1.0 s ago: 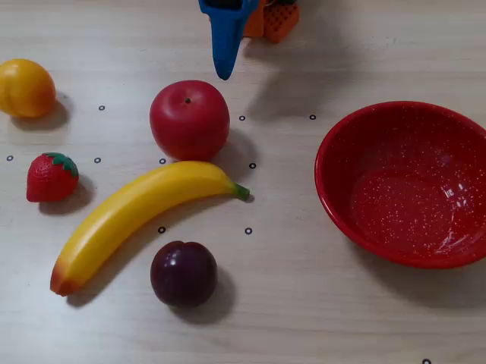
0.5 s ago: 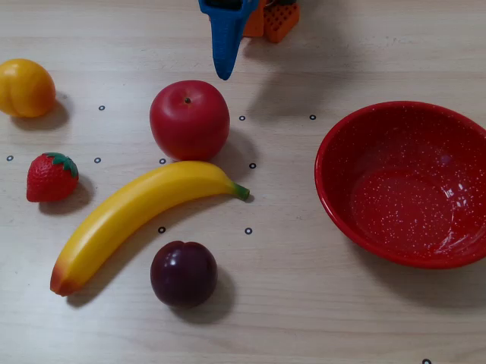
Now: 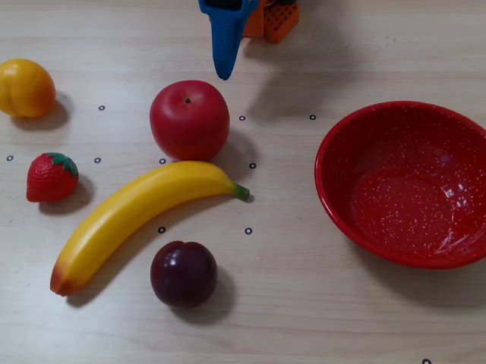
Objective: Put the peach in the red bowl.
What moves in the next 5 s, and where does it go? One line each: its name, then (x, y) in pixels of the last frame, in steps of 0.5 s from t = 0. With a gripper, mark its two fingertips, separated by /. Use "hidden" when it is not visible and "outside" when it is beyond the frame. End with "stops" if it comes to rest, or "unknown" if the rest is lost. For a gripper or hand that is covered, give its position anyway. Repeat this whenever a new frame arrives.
blue robot gripper: (225, 79)/(226, 76) (225, 79)/(226, 76) (225, 79)/(226, 76) (225, 79)/(226, 76) (213, 66)/(216, 64) (136, 53)/(145, 49) (50, 54)/(66, 42) (25, 66)/(45, 45) (13, 80)/(37, 49) (2, 94)/(30, 54) (8, 107)/(36, 65)

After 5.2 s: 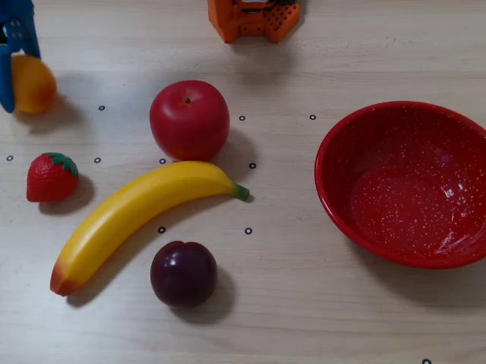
yellow-orange peach: (26, 84) (27, 83) (26, 85) (29, 53) (171, 55) (325, 83) (388, 166) (377, 187) (378, 186) stops
blue robot gripper: (10, 112)/(38, 70) (11, 117)/(39, 73) (10, 116)/(37, 74) (8, 86)/(42, 43) (171, 92)/(164, 49) (349, 122)/(298, 79) (418, 207)/(362, 160) (429, 230)/(357, 168) (357, 166)/(311, 126) (284, 102)/(265, 83) (227, 62)/(229, 59)

